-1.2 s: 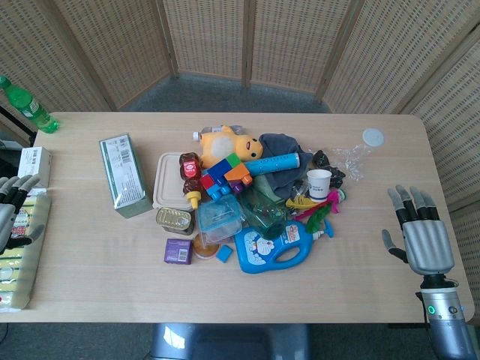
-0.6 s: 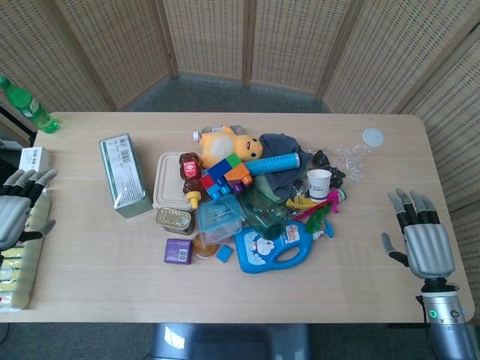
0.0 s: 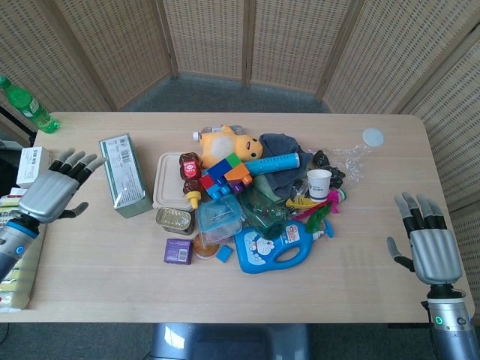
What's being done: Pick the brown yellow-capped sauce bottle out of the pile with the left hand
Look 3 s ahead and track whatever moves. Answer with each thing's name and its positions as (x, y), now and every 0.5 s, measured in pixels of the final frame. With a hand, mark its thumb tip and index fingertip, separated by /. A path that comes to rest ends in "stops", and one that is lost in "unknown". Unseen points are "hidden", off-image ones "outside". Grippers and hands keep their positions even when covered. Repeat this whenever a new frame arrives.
brown yellow-capped sauce bottle: (191, 178) (191, 178) (191, 178) (191, 179) (190, 180) (184, 177) (178, 169)
left robot hand: (87, 203)/(104, 159) (132, 200)/(164, 167) (159, 195)/(191, 165) (179, 194)/(211, 168) (184, 193)/(210, 173) (178, 189)/(196, 173) (172, 183)/(188, 166)
right robot hand: (390, 238)/(397, 197) (404, 245)/(414, 203) (422, 249)/(435, 207) (439, 255)/(456, 213) (442, 256)/(461, 214) (438, 255)/(457, 213) (433, 253)/(450, 211)

